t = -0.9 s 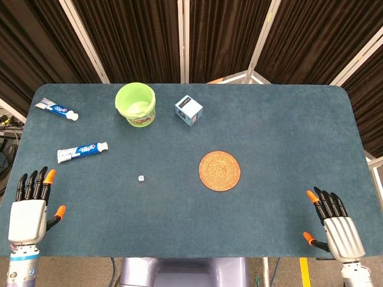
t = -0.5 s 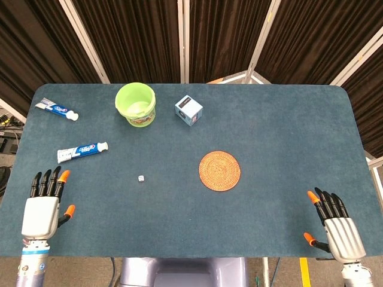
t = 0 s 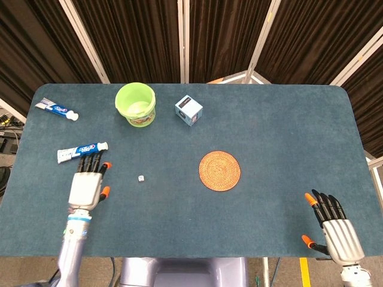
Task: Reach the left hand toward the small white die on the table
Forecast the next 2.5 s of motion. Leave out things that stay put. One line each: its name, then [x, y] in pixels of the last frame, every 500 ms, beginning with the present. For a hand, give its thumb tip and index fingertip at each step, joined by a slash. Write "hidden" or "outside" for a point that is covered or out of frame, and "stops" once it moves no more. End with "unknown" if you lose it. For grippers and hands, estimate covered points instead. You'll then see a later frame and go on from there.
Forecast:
small white die: [141, 178] [141, 178] hidden hidden hidden [150, 169]
left robot hand: [108, 188]/[110, 165] [141, 182]/[144, 163] [141, 181]/[145, 167] [141, 181]/[145, 170] [143, 178]/[146, 169] [147, 174]/[152, 165]

